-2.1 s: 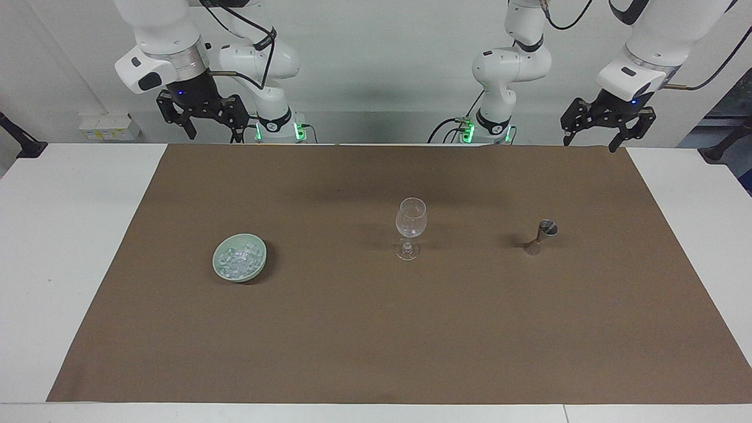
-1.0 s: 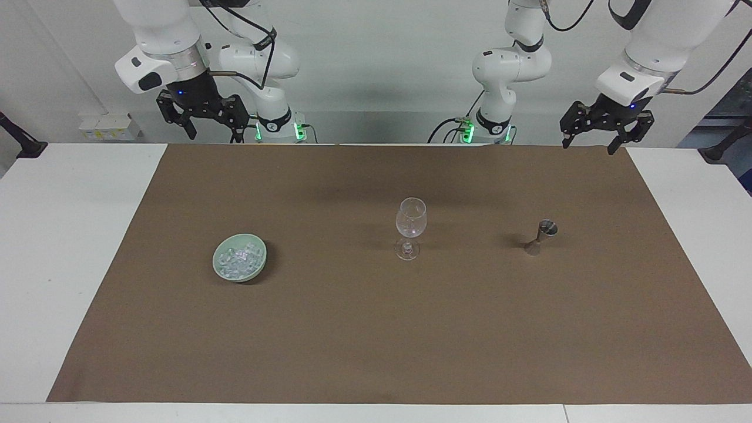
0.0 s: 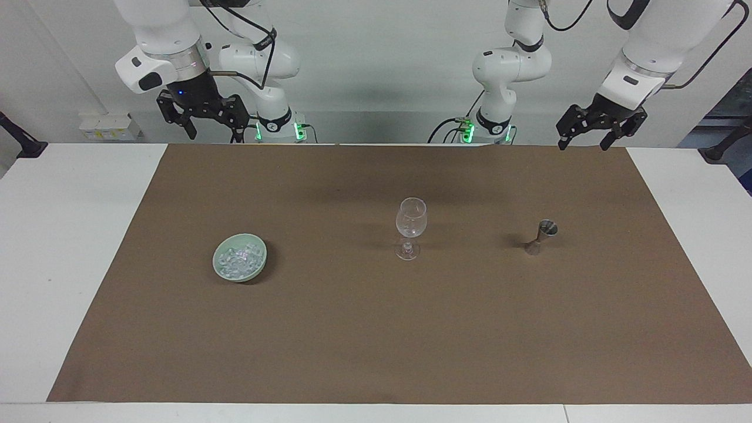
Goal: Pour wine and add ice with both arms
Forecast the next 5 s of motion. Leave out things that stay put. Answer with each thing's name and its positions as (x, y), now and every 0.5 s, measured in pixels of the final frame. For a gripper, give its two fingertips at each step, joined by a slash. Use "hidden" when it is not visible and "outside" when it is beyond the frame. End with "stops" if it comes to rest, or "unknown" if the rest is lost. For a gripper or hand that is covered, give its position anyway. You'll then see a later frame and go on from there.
robot's left gripper: (562, 148)/(598, 145) (557, 152)/(585, 141) (558, 174)/(570, 157) (594, 207)/(590, 182) (597, 236)/(588, 209) (581, 254)/(570, 225) (561, 258)/(549, 230) (548, 258)/(537, 230) stops

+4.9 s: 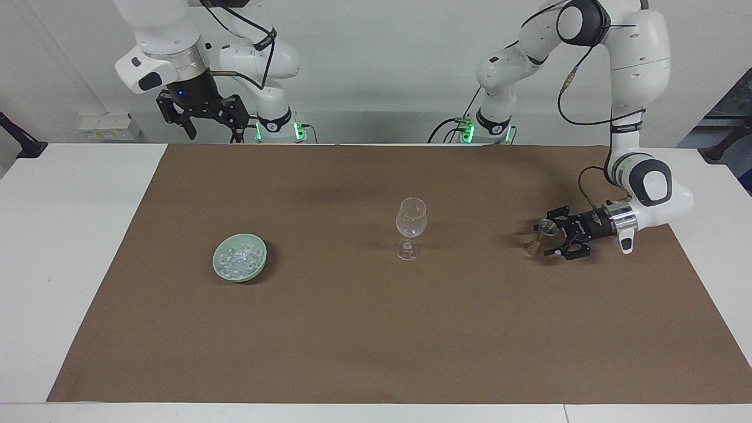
steel jigger: (542, 237) (542, 237) (542, 237) (544, 237) (546, 230) (528, 215) (501, 212) (484, 208) (455, 202) (443, 200) (437, 201)
robot's left gripper: (545, 254)/(535, 230) (541, 248)/(536, 237) (541, 246)/(538, 240) (542, 243)/(539, 236) (546, 234)/(543, 227) (528, 223)/(525, 216) (499, 221)/(496, 214) (477, 216)/(474, 208) (454, 210)/(453, 203) (444, 209)/(443, 201) (436, 208)/(435, 201)

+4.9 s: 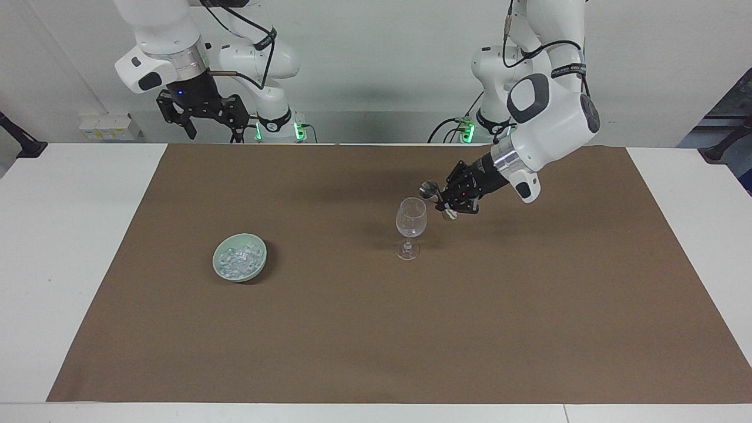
steel jigger: (438, 201) (435, 201) (435, 201) (435, 206) (436, 206) (437, 208) (438, 211) (442, 214) stops
robot's left gripper: (439, 209)/(438, 201) (434, 208)/(434, 202) (437, 212)/(437, 206) (436, 213)/(436, 207) (434, 213)/(436, 207) (434, 215)/(436, 210) (441, 219)/(442, 214) stops

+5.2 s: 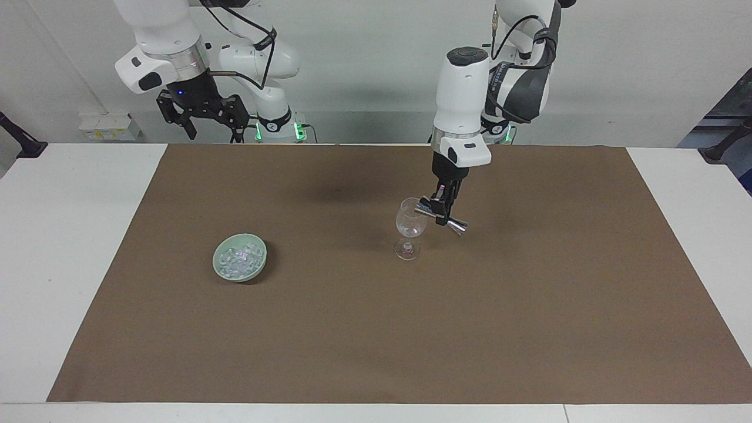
steel jigger: (442, 217) (444, 219) (443, 220) (440, 219) (440, 219) (441, 219) (439, 218) (438, 217) (448, 213) (475, 213) (497, 222)
robot's left gripper: (441, 224)/(444, 219) (445, 225)/(448, 221) (441, 226)/(445, 222) (440, 226)/(444, 221) (440, 226)/(444, 221) (440, 226)/(444, 221) (439, 225)/(443, 221) (433, 222)/(436, 217) (447, 222)/(448, 216) (476, 221)/(476, 214) (501, 234)/(500, 227)

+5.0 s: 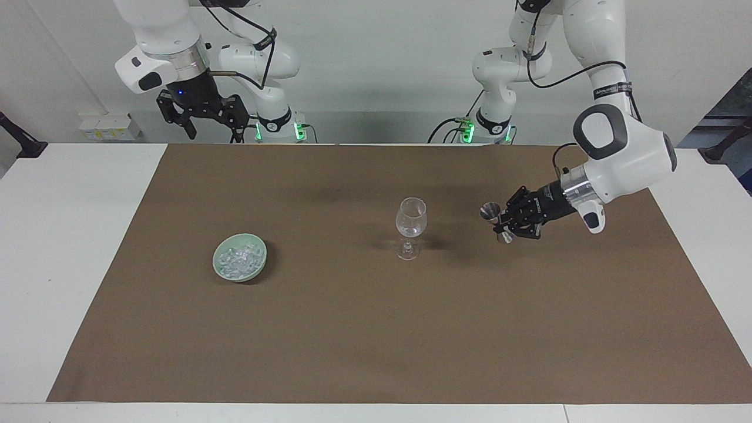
steel jigger: (497, 222) (521, 229) (527, 235) (531, 238) stops
robot's left gripper: (501, 234)/(500, 227) (518, 238)/(516, 231) (526, 244)/(523, 238) (531, 245)/(527, 239) (529, 247)/(526, 240) (529, 247)/(526, 241) (530, 247)/(526, 241) (530, 248)/(526, 241) (533, 250)/(526, 239) (545, 256)/(528, 230) (559, 248)/(544, 224)

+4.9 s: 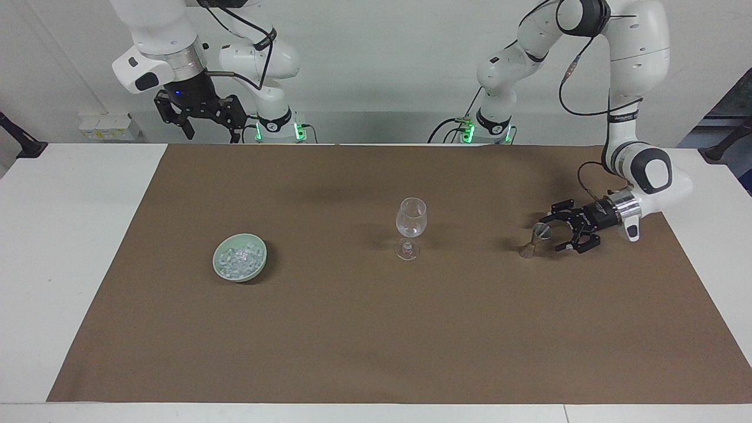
robot's left gripper: (556, 249)/(541, 225) (580, 234)/(568, 212) (590, 224)/(588, 205) (600, 218)/(610, 203) (600, 206)/(623, 198) (575, 187)/(609, 182) (567, 151)/(606, 150) (576, 156)/(618, 155) (566, 154)/(607, 156) (568, 152)/(610, 154) (574, 150)/(615, 152)
robot's right gripper: (194, 136)/(236, 139) (194, 136)/(236, 139) (193, 136)/(235, 140) (186, 136)/(228, 140) (184, 142)/(227, 146) (183, 145)/(226, 149) (179, 150)/(221, 154) (180, 185)/(222, 190) (192, 221)/(231, 225) (208, 239)/(244, 243) (220, 245)/(252, 249)

